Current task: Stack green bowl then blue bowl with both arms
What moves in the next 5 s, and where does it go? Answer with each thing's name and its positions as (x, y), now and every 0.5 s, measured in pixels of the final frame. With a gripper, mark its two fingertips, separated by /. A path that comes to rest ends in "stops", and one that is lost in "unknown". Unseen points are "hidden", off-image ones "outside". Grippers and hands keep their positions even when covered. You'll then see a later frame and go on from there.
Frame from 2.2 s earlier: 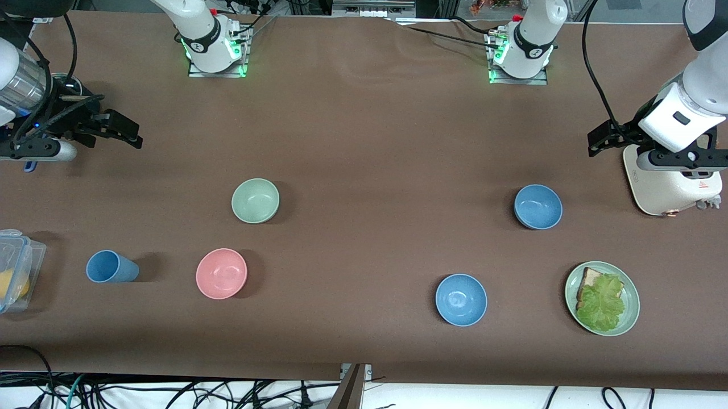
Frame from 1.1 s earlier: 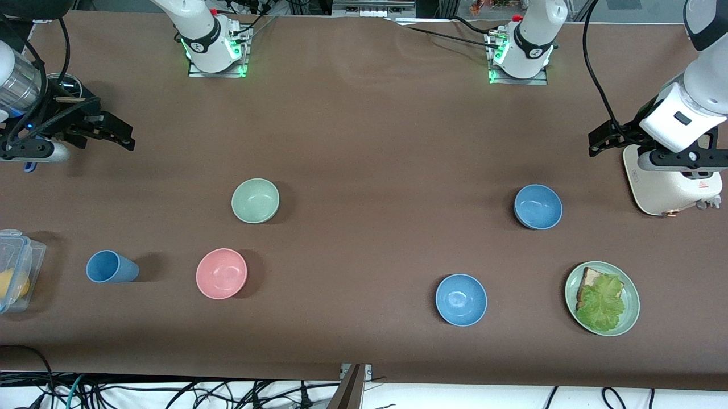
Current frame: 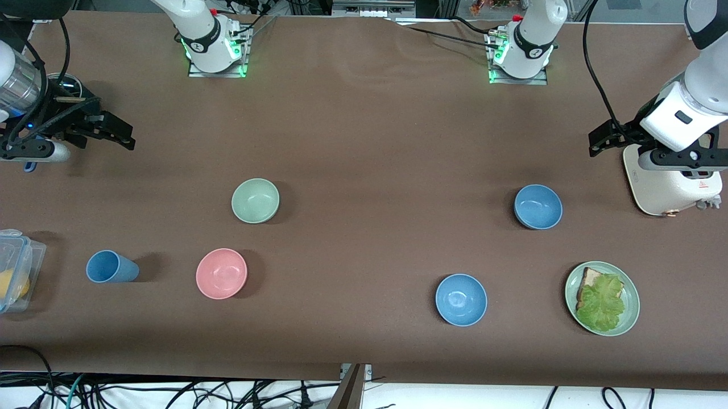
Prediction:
green bowl: (255, 201) (255, 201) (255, 201) (255, 201) (255, 201) (259, 200) (288, 195) (316, 190) (340, 191) (363, 194) (368, 195)
robot's right gripper: (88, 144)/(131, 146) (89, 144)/(132, 146) (93, 145)/(136, 146) (158, 161)/(194, 162) (205, 182)/(235, 183) (230, 199)/(247, 199) (240, 201)/(242, 201) (284, 196)/(286, 196) (339, 191)/(341, 191) (348, 194)/(351, 195) (325, 200)/(349, 203)

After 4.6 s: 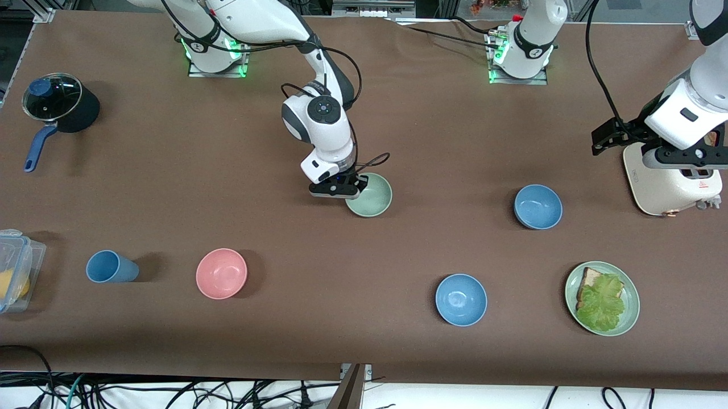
robot's left gripper: (595, 148)/(641, 149) (595, 147)/(640, 148) (594, 148)/(639, 148) (594, 148)/(639, 148) (592, 146)/(637, 147) (586, 165)/(628, 165) (584, 197)/(619, 197) (563, 207)/(594, 207) (546, 200)/(573, 204) (551, 204)/(564, 206) (555, 205)/(557, 206)
robot's right gripper: (344, 195)/(352, 196) (314, 202)/(344, 207) (250, 218)/(284, 226) (182, 194)/(221, 200) (134, 166)/(175, 169) (113, 154)/(156, 156) (108, 152)/(151, 154) (95, 156)/(139, 159) (97, 165)/(141, 167) (97, 170)/(140, 173) (96, 171)/(140, 174)

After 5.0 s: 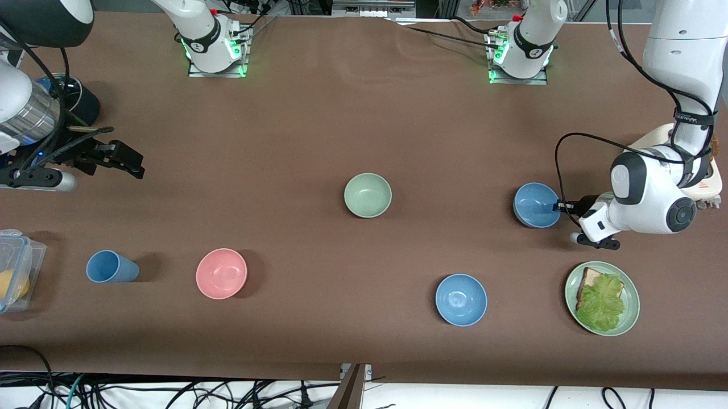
blue bowl: (537, 204) (535, 204) (517, 204) (481, 199) (450, 192) (429, 187) (411, 186) (388, 189) (375, 189) (366, 190) (367, 193)
robot's left gripper: (555, 205)/(557, 206) (559, 206)/(561, 206) (537, 202)/(539, 202) (507, 197)/(508, 197) (462, 182)/(464, 182) (452, 182)/(454, 182) (435, 181)/(437, 181) (409, 185)/(411, 185) (392, 185)/(394, 185) (388, 186)/(390, 186) (381, 186)/(396, 186)

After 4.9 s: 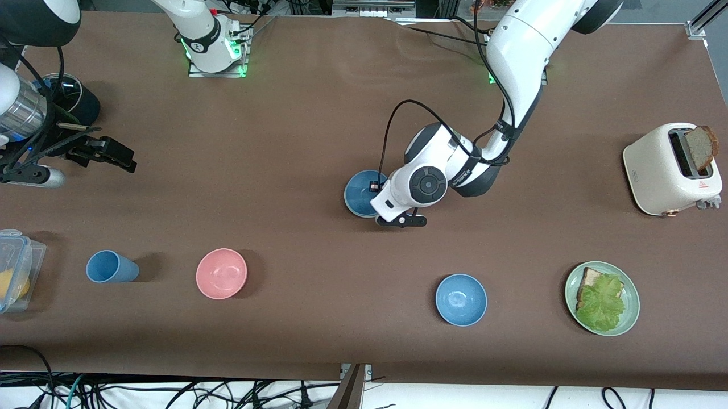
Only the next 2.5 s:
robot's left gripper: (382, 185)/(394, 186) (394, 195)/(426, 194) (461, 186)/(498, 184) (535, 163)/(579, 165) (598, 150)/(643, 155) (602, 145)/(646, 150)

